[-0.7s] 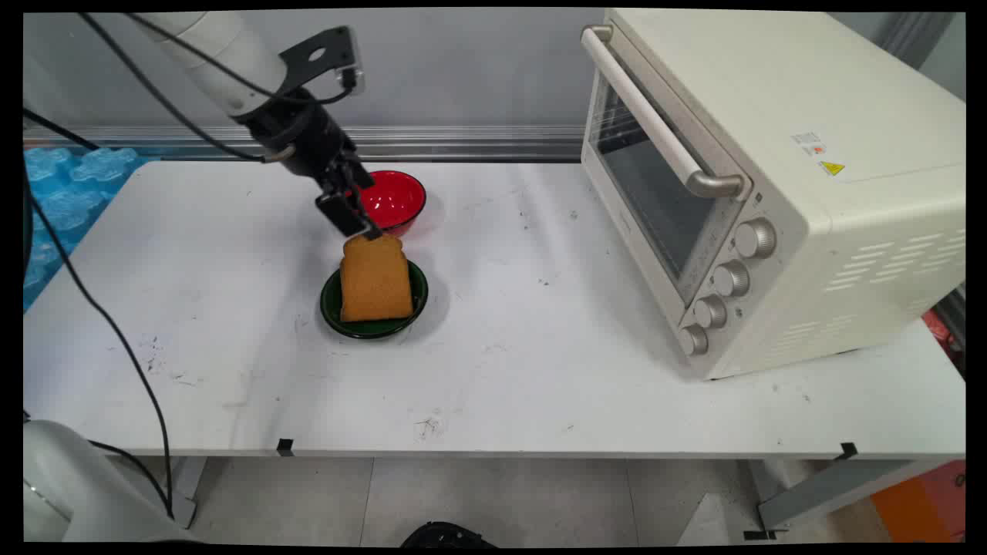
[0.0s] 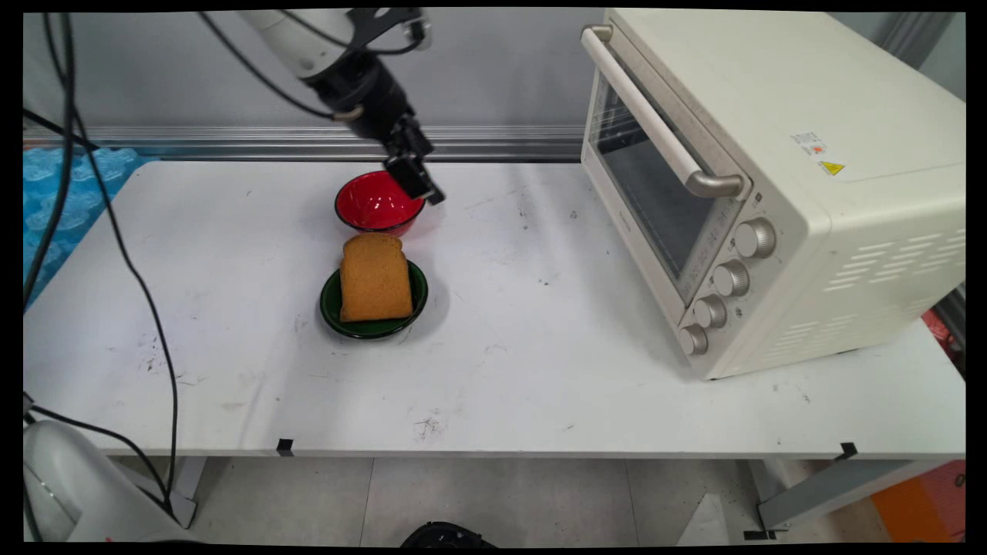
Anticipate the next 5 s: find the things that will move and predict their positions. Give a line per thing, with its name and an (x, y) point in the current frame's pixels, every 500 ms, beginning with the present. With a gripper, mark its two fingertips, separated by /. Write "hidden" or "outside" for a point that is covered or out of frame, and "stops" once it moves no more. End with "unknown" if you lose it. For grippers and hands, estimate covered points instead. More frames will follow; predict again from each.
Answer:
robot gripper: (441, 197)/(433, 202) (498, 155)/(490, 160) (555, 114)/(547, 118) (602, 79)/(595, 84) (615, 74)/(607, 79) (629, 69)/(621, 74) (648, 63)/(638, 68) (654, 70)/(644, 75) (649, 83)/(640, 88) (644, 96)/(635, 100) (630, 113)/(620, 118)

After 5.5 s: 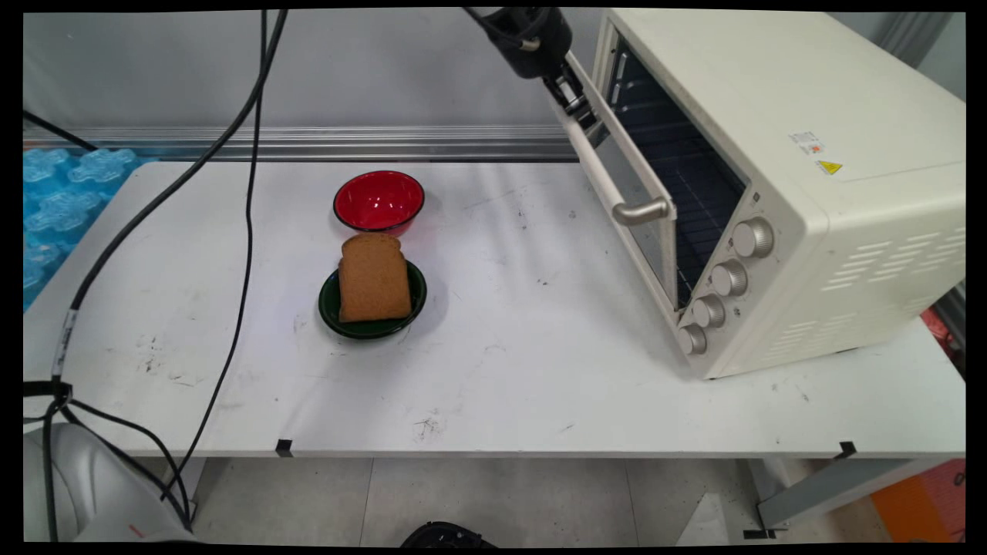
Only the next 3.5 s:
toaster oven door: (623, 179) (609, 186) (599, 191) (589, 197) (582, 203) (575, 209) (569, 216) (564, 222)
robot gripper: (606, 134)/(597, 142) (586, 150)/(575, 158) (563, 155)/(553, 163) (548, 166)/(537, 173) (535, 177)/(524, 184) (521, 188)/(510, 194) (508, 202)/(498, 207) (500, 213)/(490, 217)

